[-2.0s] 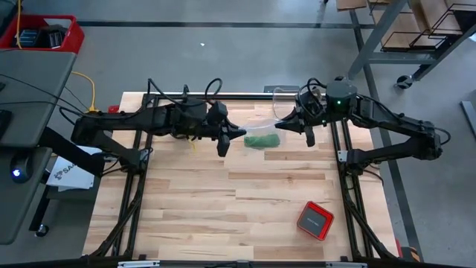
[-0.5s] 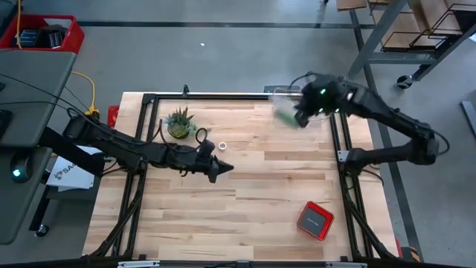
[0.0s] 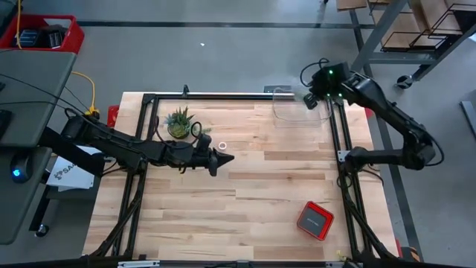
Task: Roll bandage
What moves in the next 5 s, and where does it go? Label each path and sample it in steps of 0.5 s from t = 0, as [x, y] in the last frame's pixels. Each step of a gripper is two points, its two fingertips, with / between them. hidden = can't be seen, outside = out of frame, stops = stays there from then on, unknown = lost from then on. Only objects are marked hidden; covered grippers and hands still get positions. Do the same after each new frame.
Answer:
green bandage roll: hidden [298, 110] [299, 110] [301, 110] [295, 117] [286, 126] [277, 136] [247, 173] [234, 192] [233, 194] [237, 189]
clear zip bag: [311, 95] [302, 102] [302, 104] [306, 104] [299, 111] [290, 120] [280, 130] [245, 167] [231, 186] [230, 187] [233, 183]
clear plastic container: [301, 106] [301, 106] [301, 106] [301, 106] [295, 113] [286, 122] [277, 130] [246, 174] [232, 194] [231, 195] [235, 190]
robot's left gripper: [234, 158]/[234, 158] [234, 157]/[234, 157] [235, 151]/[235, 151] [235, 149]/[235, 149] [235, 152]/[235, 152] [235, 155]/[235, 155] [236, 156]/[236, 156] [234, 168]/[234, 168] [200, 210]/[200, 210] [204, 238]/[204, 238] [203, 213]/[203, 213]
robot's right gripper: [309, 91]/[309, 91] [297, 103]/[297, 103] [309, 101]/[316, 99] [311, 87]/[317, 88] [316, 86]/[316, 86] [317, 88]/[317, 88] [292, 105]/[292, 105] [259, 120]/[259, 120] [282, 140]/[282, 140] [270, 158]/[270, 158] [267, 174]/[267, 174]

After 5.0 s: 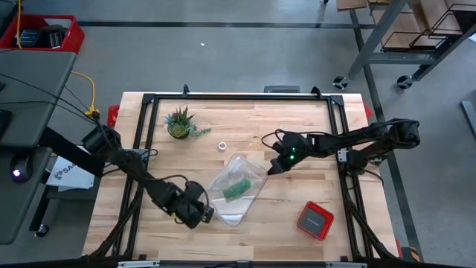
green bandage roll: [237, 188] [234, 213] [234, 214] [234, 215] [235, 210] [238, 201] [240, 191] [238, 185] [237, 179] [235, 179] [232, 179]
clear zip bag: [234, 182] [228, 208] [228, 209] [228, 210] [231, 204] [235, 194] [239, 184] [239, 178] [239, 172] [237, 172] [235, 172]
clear plastic container: [236, 190] [233, 218] [233, 219] [233, 219] [234, 213] [235, 201] [237, 190] [235, 183] [233, 176] [231, 176] [228, 176]
robot's left gripper: [203, 211]/[203, 211] [202, 183]/[202, 183] [194, 223]/[194, 223] [211, 262]/[211, 262] [216, 254]/[216, 254] [219, 228]/[219, 228] [203, 199]/[203, 199] [200, 171]/[200, 171] [198, 159]/[198, 159] [198, 155]/[198, 155] [192, 154]/[192, 154]
robot's right gripper: [267, 174]/[267, 174] [267, 183]/[267, 183] [264, 163]/[264, 163] [263, 168]/[263, 168] [255, 175]/[255, 175] [254, 180]/[254, 180] [262, 181]/[262, 181] [263, 185]/[263, 185] [261, 179]/[261, 179] [266, 166]/[266, 166] [284, 145]/[284, 145]

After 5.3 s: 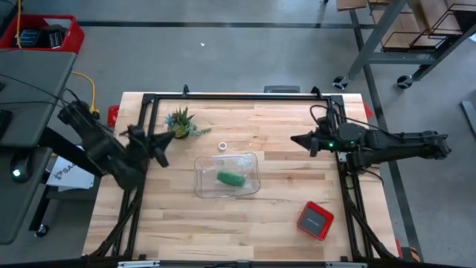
robot's left gripper: [176, 132]/[176, 132] [185, 121]/[185, 121] [195, 137]/[195, 137] [188, 142]/[188, 142] [191, 149]/[191, 149] stops
robot's right gripper: [291, 138]/[291, 138] [284, 124]/[284, 124] [286, 115]/[286, 115] [288, 111]/[288, 111] [296, 128]/[296, 128] [304, 129]/[304, 129] [299, 152]/[299, 152] [293, 164]/[293, 164] [295, 161]/[295, 161] [295, 161]/[295, 161] [300, 153]/[300, 153]

